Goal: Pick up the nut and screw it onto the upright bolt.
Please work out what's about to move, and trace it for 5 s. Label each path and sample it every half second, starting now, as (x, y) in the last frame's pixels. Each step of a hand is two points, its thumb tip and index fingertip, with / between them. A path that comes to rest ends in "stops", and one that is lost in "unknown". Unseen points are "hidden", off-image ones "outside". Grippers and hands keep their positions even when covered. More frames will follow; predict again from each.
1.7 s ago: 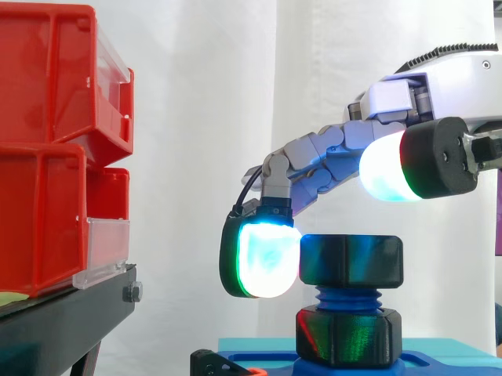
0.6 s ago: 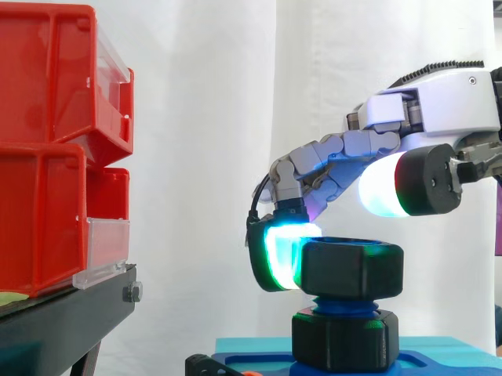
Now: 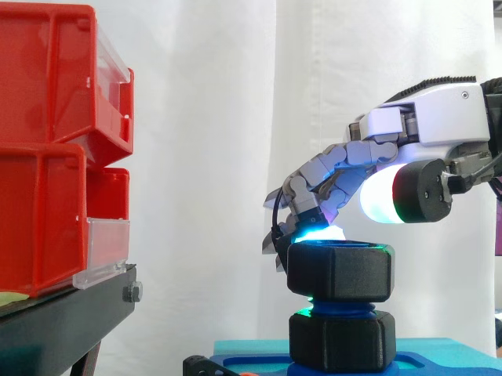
five-fingered robot hand: (362, 197)/(329, 292) (348, 163)/(269, 262) (356, 162)/(259, 269) (364, 175)/(276, 282) (361, 182)/(302, 280) (352, 172)/(286, 264) (339, 136)/(239, 236) (345, 142)/(239, 249) (355, 161)/(257, 270) (356, 174)/(274, 275) (359, 188)/(302, 284)

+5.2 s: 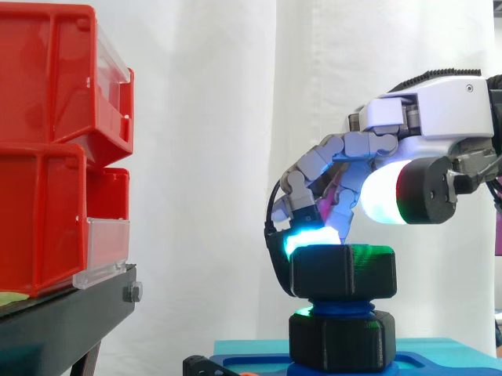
five-fingered robot hand: (361, 195)/(318, 291) (346, 161)/(271, 251) (357, 171)/(266, 268) (369, 181)/(260, 284) (375, 193)/(275, 291) (374, 201)/(307, 295) (361, 174)/(282, 268) (345, 138)/(243, 233) (369, 163)/(250, 276) (381, 181)/(264, 293) (378, 189)/(284, 292)

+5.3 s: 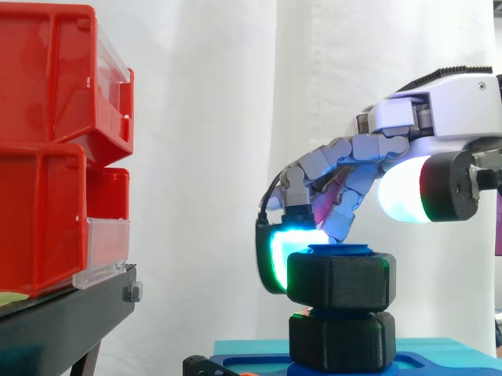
five-fingered robot hand: (379, 193)/(301, 292) (360, 152)/(263, 257) (348, 125)/(235, 235) (361, 151)/(248, 263) (363, 164)/(273, 273) (360, 174)/(296, 274) (362, 183)/(318, 273) (351, 152)/(282, 243) (347, 127)/(238, 226) (368, 153)/(230, 263) (384, 178)/(239, 286)

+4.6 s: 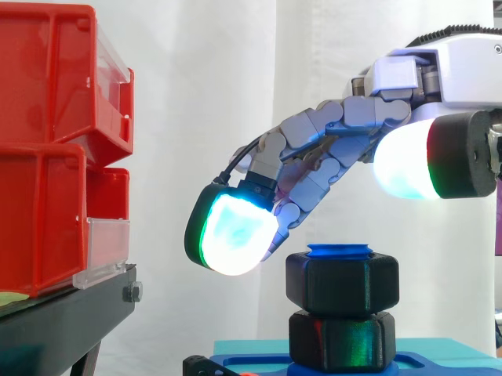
five-fingered robot hand: (374, 161)/(230, 273) (386, 183)/(241, 290) (381, 189)/(267, 287) (371, 179)/(291, 270) (355, 142)/(277, 231) (348, 117)/(232, 213) (358, 126)/(227, 231) (368, 152)/(235, 256) (371, 176)/(253, 275) (370, 195)/(287, 284) (364, 193)/(319, 278)

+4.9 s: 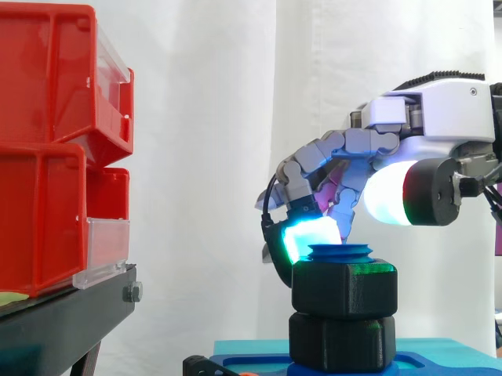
five-fingered robot hand: (365, 195)/(323, 279) (360, 184)/(301, 274) (356, 173)/(280, 268) (351, 162)/(258, 263) (355, 170)/(268, 270) (359, 177)/(278, 277) (363, 199)/(317, 296) (356, 178)/(315, 269) (351, 149)/(267, 249) (354, 136)/(229, 247) (376, 177)/(260, 287)

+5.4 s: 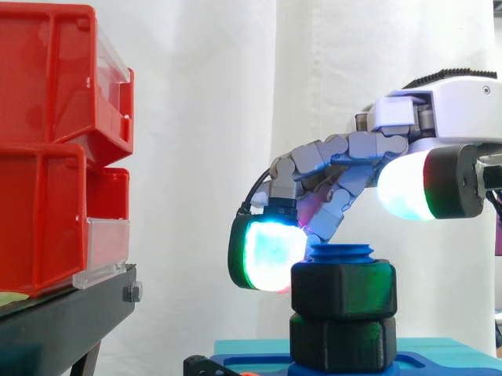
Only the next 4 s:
five-fingered robot hand: (378, 188)/(273, 289) (373, 197)/(317, 284) (363, 170)/(281, 259) (367, 161)/(256, 262) (380, 177)/(265, 284) (385, 191)/(280, 291) (383, 197)/(304, 293) (376, 187)/(309, 284) (366, 150)/(264, 250)

